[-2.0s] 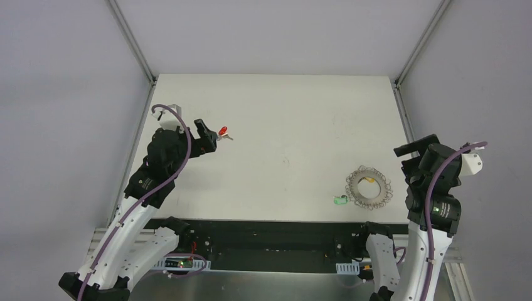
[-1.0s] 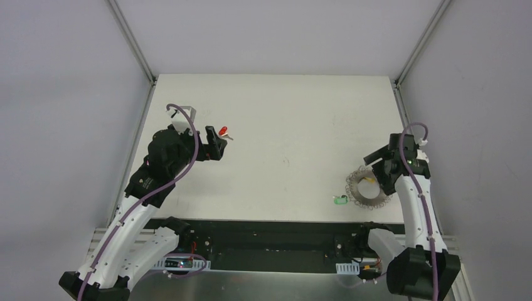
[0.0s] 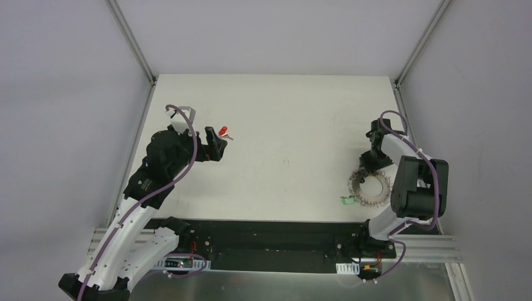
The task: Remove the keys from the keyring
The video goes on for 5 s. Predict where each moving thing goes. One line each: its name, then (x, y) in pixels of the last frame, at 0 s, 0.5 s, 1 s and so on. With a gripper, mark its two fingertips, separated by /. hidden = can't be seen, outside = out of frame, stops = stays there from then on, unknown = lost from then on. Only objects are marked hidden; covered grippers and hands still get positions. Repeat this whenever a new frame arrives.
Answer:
large metal keyring disc with small rings: (369, 187) (353, 168) (330, 149) (299, 137) (267, 131) (235, 126) (231, 124) (234, 123) (233, 124) (232, 129) (239, 133)
key with green tag: (347, 200) hidden hidden (312, 175) hidden hidden hidden (240, 156) stops
key with yellow tag: (366, 175) (347, 160) (323, 144) (288, 135) (257, 132) (225, 129) (221, 128) (223, 127) (223, 128) (222, 133) (230, 137)
key with black tag: (361, 179) (340, 165) (320, 153) hidden hidden hidden hidden hidden (228, 135) (227, 140) hidden
left gripper: (209, 127)/(227, 142) (215, 131)/(234, 147) (223, 136)/(242, 153) (228, 141)/(248, 161) (232, 144)/(249, 165) (237, 147)/(251, 169) (238, 150)/(249, 168) (238, 152)/(246, 166) (237, 154)/(245, 166) (237, 157)/(244, 164) (240, 157)/(242, 161)
right gripper: (361, 170)/(366, 174) (345, 154)/(348, 158) (324, 138)/(326, 142) (293, 126)/(294, 130) (261, 121)/(262, 125) (229, 117)/(230, 121) (225, 115)/(225, 119) (227, 114)/(227, 118) (227, 115)/(227, 119) (225, 120)/(225, 124) (235, 124)/(235, 128)

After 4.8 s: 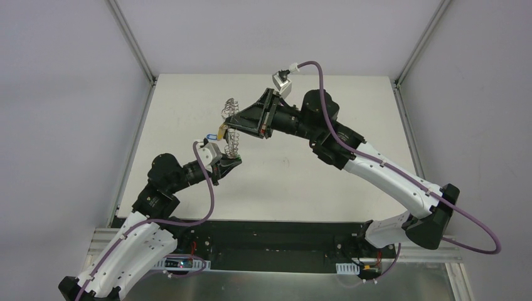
large metal keyring disc with small rings: (231, 128) (255, 142) (236, 169) (246, 187) (248, 202) (251, 201) (255, 201) (256, 205) (253, 194) (250, 185) (246, 185)
key with yellow tag: (221, 132) (249, 146) hidden hidden (240, 216) hidden hidden (262, 224) (262, 213) hidden hidden
key with black tag: hidden (257, 150) (238, 189) (256, 203) (254, 212) hidden hidden hidden hidden hidden hidden
left gripper: (239, 158)/(242, 161) (240, 156)/(243, 160) (243, 164)/(244, 169) (250, 178)/(250, 182) (250, 188)/(250, 192) (250, 190)/(250, 194) (250, 192)/(250, 196) (251, 193)/(251, 197) (248, 182)/(247, 187) (241, 176)/(239, 179) (239, 177)/(236, 180)
right gripper: (225, 120)/(225, 124) (256, 132)/(256, 136) (291, 161)/(292, 163) (282, 176)/(282, 179) (270, 188)/(269, 191) (266, 188)/(265, 194) (262, 189)/(261, 197) (259, 193)/(258, 202) (266, 187)/(262, 198) (263, 187)/(259, 198) (256, 185)/(251, 196)

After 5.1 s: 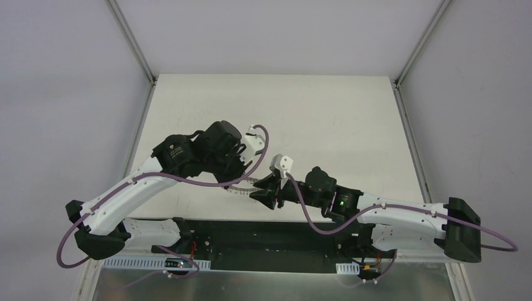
large metal keyring disc with small rings: (244, 185) (244, 193) (248, 193) (252, 194) (264, 198) (268, 200) (256, 198) (256, 196) (256, 198) (254, 201) (260, 201)
key with yellow tag: hidden hidden hidden hidden hidden hidden hidden hidden (273, 207) (269, 216) (269, 219)
left gripper: (239, 178)/(236, 180) (240, 182)/(238, 185) (248, 181)/(246, 185) (252, 181)/(250, 184) (254, 181)/(252, 184) (258, 182)/(255, 185) (257, 182)/(254, 185) (254, 182)/(251, 185) stops
right gripper: (254, 184)/(249, 195) (251, 182)/(249, 193) (252, 180)/(250, 190) (256, 180)/(255, 184) (264, 184)/(264, 187) (267, 188)/(267, 190) (257, 186)/(257, 189) (271, 179)/(266, 190) (279, 170)/(272, 180) (274, 175)/(270, 185) (266, 182)/(262, 191)

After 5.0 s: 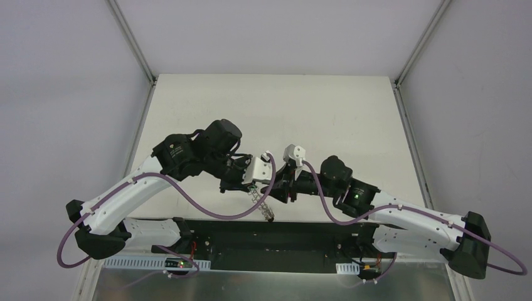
key with yellow tag: (269, 219) (259, 221) (261, 222) (263, 223) (260, 223) (253, 225) (260, 221) (259, 223) (265, 225) (259, 221) (270, 228)
right gripper: (265, 183)/(261, 191) (261, 187)/(257, 195) (259, 190)/(256, 196) (256, 193)/(254, 196) (260, 188)/(255, 199) (260, 187)/(255, 198) (259, 185)/(254, 196) (257, 191)/(255, 196) (261, 185)/(261, 188) (262, 179)/(261, 187) (259, 187)/(255, 199)

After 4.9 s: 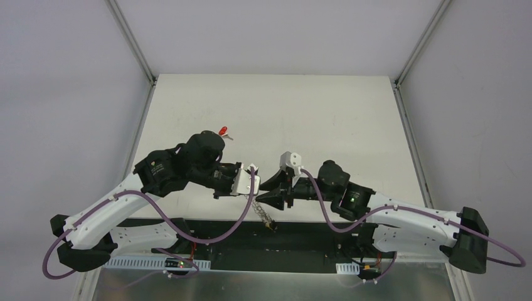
large metal keyring disc with small rings: (260, 210) (252, 208) (245, 207) (254, 204) (263, 210) (260, 201) (259, 204) (258, 204) stops
key with yellow tag: (272, 227) (259, 232) (230, 215) (255, 219) (272, 230) (259, 212) (269, 217) (274, 217) (273, 220) (268, 226) (267, 229)
key with black tag: (274, 224) (255, 231) hidden hidden hidden hidden hidden hidden hidden hidden hidden

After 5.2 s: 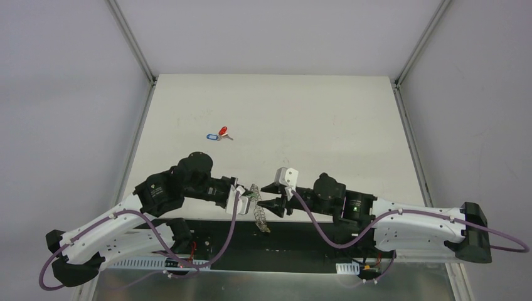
large metal keyring disc with small rings: (258, 208) (254, 210) (256, 212) (254, 208) (261, 202) (262, 202) (260, 204) (261, 207) (260, 210) (266, 209) (274, 206)
key with yellow tag: (266, 230) (259, 231) (265, 233) (257, 230) (262, 227) (267, 224) (271, 224) (274, 226) (271, 227) (278, 226) (288, 225)
right gripper: (261, 190)/(257, 203) (256, 195)/(254, 207) (253, 199)/(252, 206) (254, 199)/(254, 202) (262, 191)/(261, 195) (268, 187)/(266, 194) (269, 188)/(266, 199) (266, 191)/(263, 200) (260, 195)/(259, 200) (263, 194)/(262, 198) (269, 191)/(269, 195)

